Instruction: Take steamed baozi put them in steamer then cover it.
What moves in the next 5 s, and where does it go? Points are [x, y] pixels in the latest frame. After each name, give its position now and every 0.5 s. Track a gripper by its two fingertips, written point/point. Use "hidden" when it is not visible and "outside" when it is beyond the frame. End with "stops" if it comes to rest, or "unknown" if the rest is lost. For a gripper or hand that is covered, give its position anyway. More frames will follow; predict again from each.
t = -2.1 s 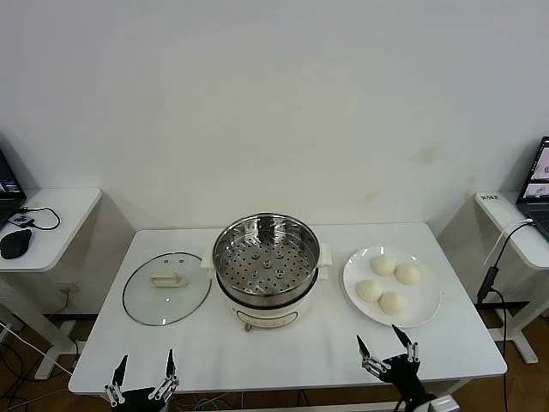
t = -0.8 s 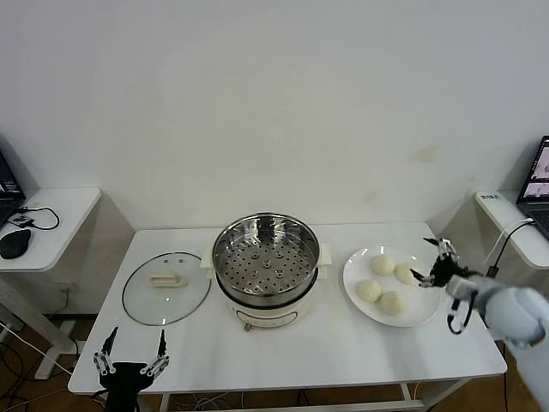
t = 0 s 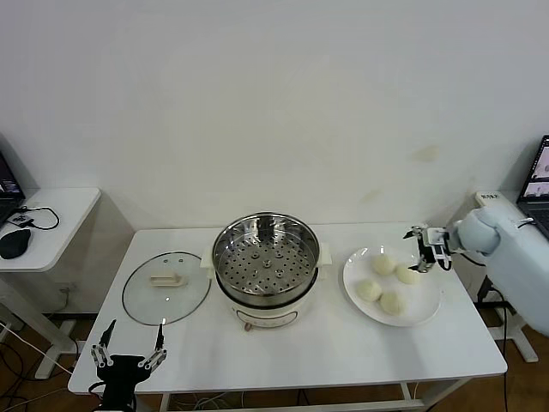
white baozi: [383, 264] [383, 264] [383, 264] [383, 264] [383, 263] [362, 239] [336, 209] [301, 200] [270, 221] [264, 235] [263, 238]
robot's left gripper: [116, 322]/[160, 325] [112, 324]/[157, 327] [113, 325]/[157, 328] [114, 326]/[158, 329] [115, 327]/[159, 330] [118, 322]/[162, 325] [119, 315]/[163, 319] [119, 309]/[162, 313] stops
robot's right gripper: [402, 241]/[406, 269] [389, 247]/[395, 273] [382, 250]/[387, 275] [382, 254]/[386, 275] [383, 253]/[387, 272] [382, 227]/[386, 247] [342, 187]/[347, 210] [281, 193]/[292, 215] [258, 217]/[276, 233] [254, 231]/[274, 244] [253, 226]/[278, 242]

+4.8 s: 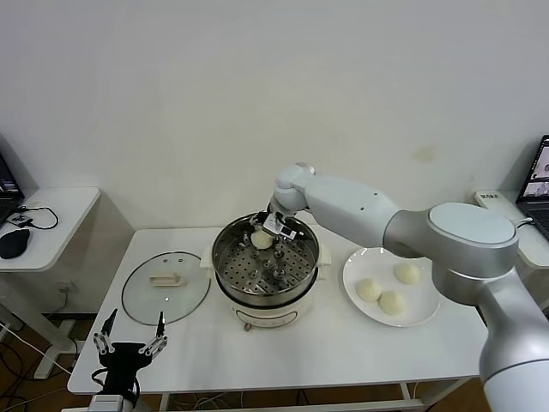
white baozi: [370, 290] [370, 290] [370, 290] [370, 290] [370, 290] [370, 290] [370, 290] [370, 290] [372, 279] [366, 245] [329, 217]
robot's left gripper: [117, 310]/[161, 313] [119, 307]/[164, 310] [119, 300]/[164, 304] [121, 301]/[165, 306] [121, 305]/[164, 310] [121, 309]/[164, 313] [121, 310]/[164, 314] [121, 310]/[164, 314] [122, 307]/[165, 312] [129, 303]/[172, 308] [127, 300]/[170, 306]
robot's right gripper: [252, 230]/[275, 244] [260, 210]/[284, 230] [324, 197]/[340, 226] [375, 236]/[384, 267] [380, 265]/[387, 294] [369, 275]/[376, 303] [369, 277]/[375, 304] [370, 280]/[375, 301] [374, 270]/[377, 290] [370, 230]/[375, 251] [323, 197]/[327, 220]

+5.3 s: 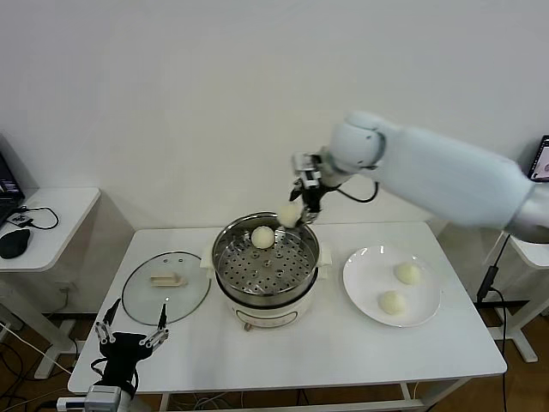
white baozi: [290, 215] [255, 243] [240, 254] stops
robot's left gripper: [120, 300]/[164, 305] [117, 300]/[161, 304] [116, 298]/[160, 303] [117, 299]/[161, 303] [119, 297]/[163, 301] [123, 298]/[167, 303] [123, 303]/[167, 309] [122, 308]/[165, 314] stops
robot's right gripper: [286, 208]/[290, 231] [256, 235]/[258, 258] [244, 244]/[245, 266] [243, 239]/[244, 266] [257, 224]/[261, 254] [329, 220]/[340, 251] [389, 261]/[401, 292] [400, 285]/[411, 315] [391, 289]/[400, 318] [389, 289]/[395, 315] [391, 291]/[397, 312]

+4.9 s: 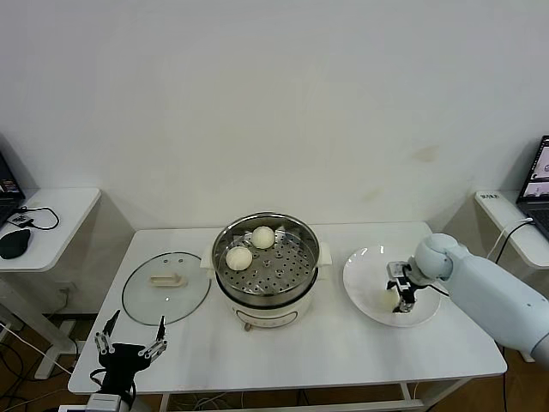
white baozi: [391, 300] [377, 269] [363, 237] [341, 226] [307, 245] [272, 265] [264, 279] stops
robot's left gripper: [120, 312]/[163, 317] [120, 309]/[163, 315] [121, 306]/[164, 311] [113, 307]/[156, 312] [106, 306]/[150, 311] [103, 308]/[147, 311] [102, 309]/[146, 312] [102, 309]/[147, 312] [103, 303]/[147, 307] [110, 298]/[154, 303] [111, 300]/[154, 306]
robot's right gripper: [390, 291]/[395, 312] [401, 278]/[407, 299] [382, 230]/[387, 253] [318, 204]/[326, 228] [277, 234]/[290, 255] [259, 259]/[277, 276] [254, 276]/[275, 290] [254, 270]/[282, 289] [271, 227]/[294, 251] [336, 213]/[349, 243] [389, 234]/[398, 263]

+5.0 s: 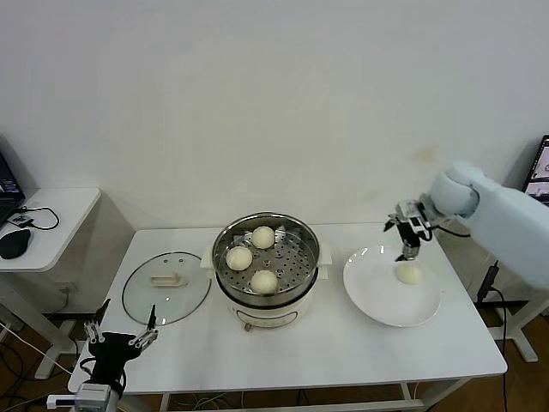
white baozi: [408, 273] [408, 273] [408, 273] [408, 273] [409, 272] [399, 252] [381, 219] [339, 211] [298, 232] [289, 249] [292, 255]
robot's right gripper: [389, 234]/[398, 263] [407, 251]/[413, 279] [413, 259]/[417, 285] [413, 263]/[414, 287] [413, 266]/[414, 285] [415, 255]/[416, 273] [401, 215]/[403, 236] [344, 197]/[347, 221] [298, 224]/[302, 247] [296, 242]/[298, 264] [296, 244]/[297, 268]

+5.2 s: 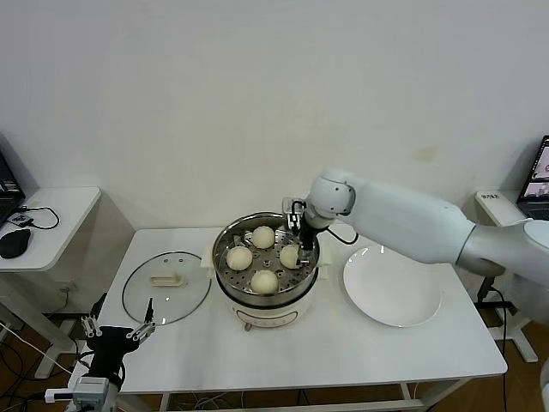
glass lid with cream handle: [166, 288] [166, 288] [166, 288] [166, 288] [166, 288] [166, 288] [166, 288] [165, 286] [164, 282] [162, 277] [161, 276]
robot's left gripper: [107, 294]/[151, 299] [110, 293]/[153, 298] [110, 292]/[154, 297] [104, 290]/[148, 296] [123, 278]/[148, 296] [147, 268]/[158, 289] [151, 262]/[158, 283] [158, 252]/[164, 273] [157, 246]/[162, 266] [160, 253]/[162, 260] [160, 254]/[160, 256]
robot's right gripper: [297, 237]/[298, 266] [293, 210]/[290, 241] [295, 187]/[277, 216] [358, 198]/[326, 214] [433, 260]/[397, 264] [457, 295]/[418, 294] [460, 306]/[422, 305] [460, 313]/[421, 312] [457, 315]/[418, 314] [453, 316]/[415, 315] [453, 315]/[414, 315]

